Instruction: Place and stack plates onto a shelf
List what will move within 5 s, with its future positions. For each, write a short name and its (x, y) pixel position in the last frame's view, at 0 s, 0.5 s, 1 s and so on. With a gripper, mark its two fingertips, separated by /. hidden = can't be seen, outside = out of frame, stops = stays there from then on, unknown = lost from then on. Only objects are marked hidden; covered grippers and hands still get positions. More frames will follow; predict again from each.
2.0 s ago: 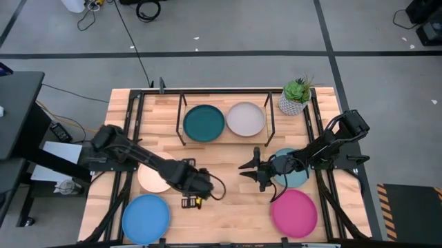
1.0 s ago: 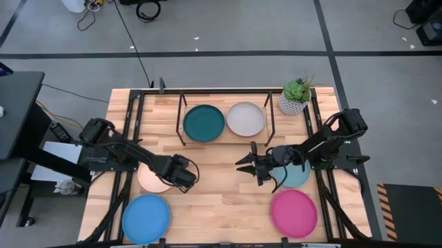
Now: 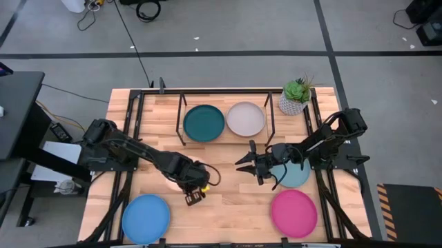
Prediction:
cream plate: (183, 172) (214, 154) (235, 136) (241, 126) (246, 119) stops
robot's left gripper: (193, 190)/(193, 190) (209, 173)/(209, 173) (224, 157)/(224, 157) (230, 141)/(230, 141) (237, 134)/(236, 134) (236, 131)/(235, 132) (239, 126)/(236, 131) (249, 120)/(250, 126) (249, 123)/(249, 129) (234, 146)/(233, 152) (206, 186)/(206, 192)
robot's right gripper: (236, 169)/(235, 165) (237, 171)/(236, 166) (242, 186)/(241, 181) (248, 197)/(246, 192) (252, 190)/(252, 185) (256, 189)/(256, 184) (256, 188)/(257, 183) (256, 165)/(258, 161) (258, 157)/(260, 153) (258, 157)/(260, 154) (248, 160)/(249, 156)

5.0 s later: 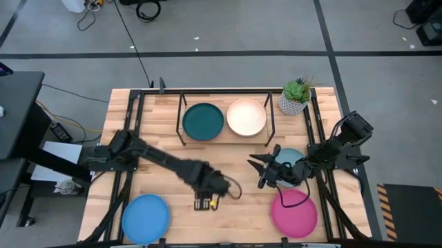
blue plate: (146, 219) (146, 219) (146, 219) (146, 219) (164, 205) (182, 190) (204, 156) (211, 125) (205, 118) stops
robot's left gripper: (206, 186)/(206, 192) (190, 204)/(193, 206) (168, 211)/(177, 214) (165, 216)/(173, 218) (166, 219)/(169, 220) (180, 216)/(180, 216) (213, 182)/(213, 182) (217, 144)/(217, 144) (206, 138)/(206, 138) (215, 133)/(217, 138) (231, 157)/(231, 158)
robot's right gripper: (248, 160)/(249, 156) (246, 165)/(247, 161) (245, 172)/(245, 168) (245, 177)/(245, 173) (246, 178)/(246, 174) (246, 178)/(246, 174) (246, 180)/(246, 176) (251, 185)/(250, 181) (259, 189)/(259, 185) (259, 190)/(259, 185) (260, 195)/(260, 191)

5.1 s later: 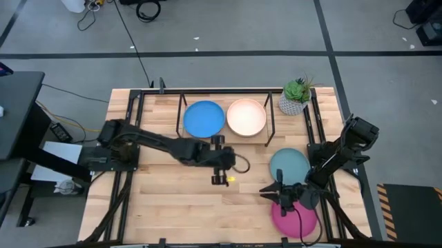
light teal plate: (290, 167) (290, 167) (290, 167) (290, 167) (290, 166) (279, 166) (252, 170) (241, 136) (247, 116) stops
robot's left gripper: (231, 159)/(231, 160) (227, 157)/(227, 157) (214, 161)/(213, 161) (204, 168)/(204, 169) stops
robot's right gripper: (260, 195)/(260, 191) (251, 187)/(250, 184) (260, 183)/(260, 179) (270, 181)/(273, 174) (275, 181)/(278, 176) (279, 179)/(279, 179) (261, 190)/(261, 189) (247, 159)/(247, 158) (248, 135)/(248, 135) (247, 137)/(247, 135) (247, 157)/(247, 152)

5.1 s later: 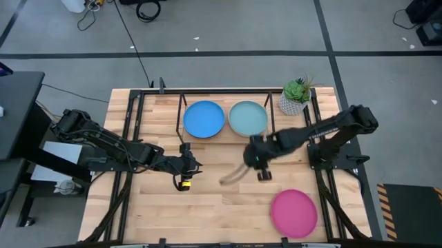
pink plate: (294, 214) (294, 214) (284, 212) (272, 210) (261, 204) (250, 198) (240, 186) (233, 165) (227, 144) (217, 125) (210, 121)
robot's left gripper: (203, 166)/(203, 171) (202, 168)/(202, 174) (202, 175)/(200, 181) (207, 187)/(204, 193) (221, 187)/(218, 192) (228, 189)/(226, 192) (234, 191)/(232, 192) (232, 194)/(231, 194) (223, 159)/(223, 160) (214, 131)/(214, 133) (207, 127)/(207, 129)
robot's right gripper: (251, 165)/(250, 160) (273, 195)/(271, 187) (281, 200)/(280, 196) (272, 189)/(272, 189) (258, 184)/(258, 184) (251, 178)/(251, 178) (249, 175)/(249, 175) (250, 164)/(251, 161) (256, 153)/(257, 148) (257, 166)/(257, 162) (257, 166)/(257, 161)

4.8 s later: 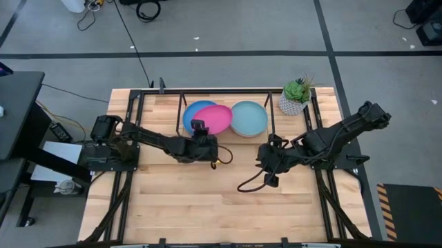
pink plate: (212, 120) (206, 122) (203, 124) stops
robot's left gripper: (209, 129)/(209, 131) (203, 127)/(203, 129) (206, 134)/(206, 142) (208, 141)/(208, 148) (210, 137)/(210, 144) (211, 133)/(212, 140) (210, 132)/(211, 139) (202, 154)/(202, 163) (186, 150)/(186, 159) (175, 149)/(174, 157) (169, 149)/(169, 155)
robot's right gripper: (257, 166)/(257, 161) (256, 166)/(257, 161) (256, 165)/(257, 160) (256, 165)/(256, 161) (256, 166)/(256, 161) (256, 167)/(256, 163) (257, 171)/(257, 166) (260, 173)/(260, 168) (268, 160)/(267, 156) (273, 154)/(272, 149) (277, 154)/(276, 149)

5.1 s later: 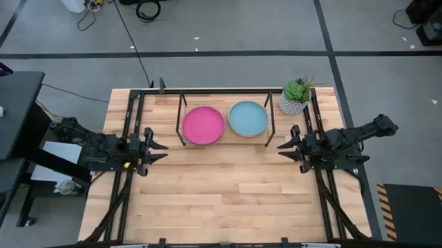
robot's right gripper: (278, 153)/(277, 148) (278, 145)/(278, 143) (276, 140)/(276, 140) (276, 129)/(276, 129) stops

